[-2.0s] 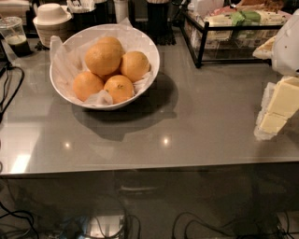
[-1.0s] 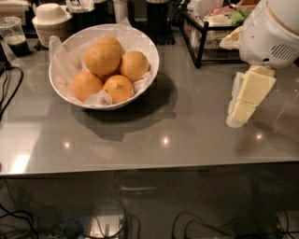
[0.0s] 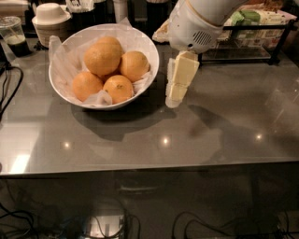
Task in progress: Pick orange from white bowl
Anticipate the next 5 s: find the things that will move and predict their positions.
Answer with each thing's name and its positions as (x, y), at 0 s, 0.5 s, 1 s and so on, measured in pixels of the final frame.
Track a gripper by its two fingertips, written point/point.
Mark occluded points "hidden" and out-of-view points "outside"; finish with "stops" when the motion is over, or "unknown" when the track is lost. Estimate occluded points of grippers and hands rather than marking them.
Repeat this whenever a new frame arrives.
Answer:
robot gripper: (171, 104)/(154, 37) (146, 99)/(129, 37) (125, 93)/(108, 35) (112, 88)/(96, 32) (112, 88)/(95, 32) (106, 79)/(85, 24) (104, 74)/(81, 18) (106, 79)/(87, 24) (106, 81)/(88, 27) (104, 80)/(89, 31) (98, 75)/(90, 41)

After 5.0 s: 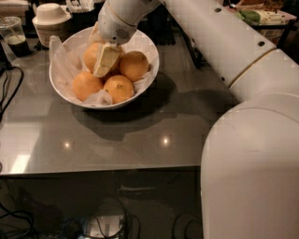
large orange: (101, 58) (102, 58) (94, 54) (83, 48) (72, 42) (58, 22) (49, 4) (66, 30) (90, 87) stops
robot gripper: (98, 75)/(90, 41) (98, 74)/(90, 42) (91, 70)/(82, 38) (80, 65)/(69, 31) (70, 60)/(57, 24) (57, 45)/(40, 7) (46, 29)/(35, 0) (46, 20)/(46, 3) (62, 26)/(63, 16) (71, 27)/(72, 14) (68, 33)/(70, 13)

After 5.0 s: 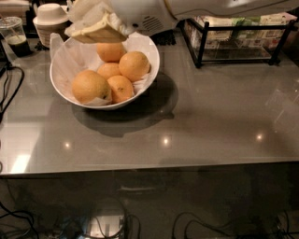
robot gripper: (68, 33)/(70, 13) (79, 66)/(87, 0) (84, 79)/(96, 0) (92, 83)/(97, 2) (100, 87)/(99, 3) (105, 93)/(102, 12) (104, 101)/(109, 34) (95, 101)/(101, 34) (88, 99)/(94, 34) (82, 96)/(86, 34) (76, 84)/(78, 45)

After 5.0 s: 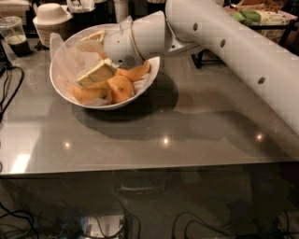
large orange: (90, 87) (90, 87) (90, 87) (90, 87) (90, 87) (90, 87) (90, 87) (90, 87) (88, 86) (86, 85) (84, 84)
robot gripper: (76, 84)/(78, 45) (76, 86)/(78, 43) (77, 88)/(80, 41) (79, 90)/(84, 40) (81, 91)/(87, 38) (85, 94)/(93, 42) (87, 98)/(98, 46) (87, 100)/(96, 49) (84, 103)/(93, 53) (82, 104)/(89, 58) (79, 100)/(84, 65)

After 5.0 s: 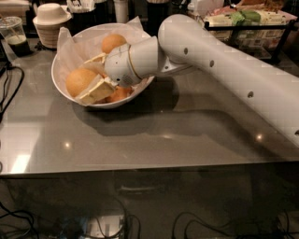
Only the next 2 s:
large orange: (84, 84) (85, 84) (86, 83) (83, 74) (80, 71)
robot gripper: (79, 100)/(84, 65) (81, 100)/(85, 64) (81, 98)/(85, 63) (79, 93)/(82, 53) (78, 94)/(78, 47)

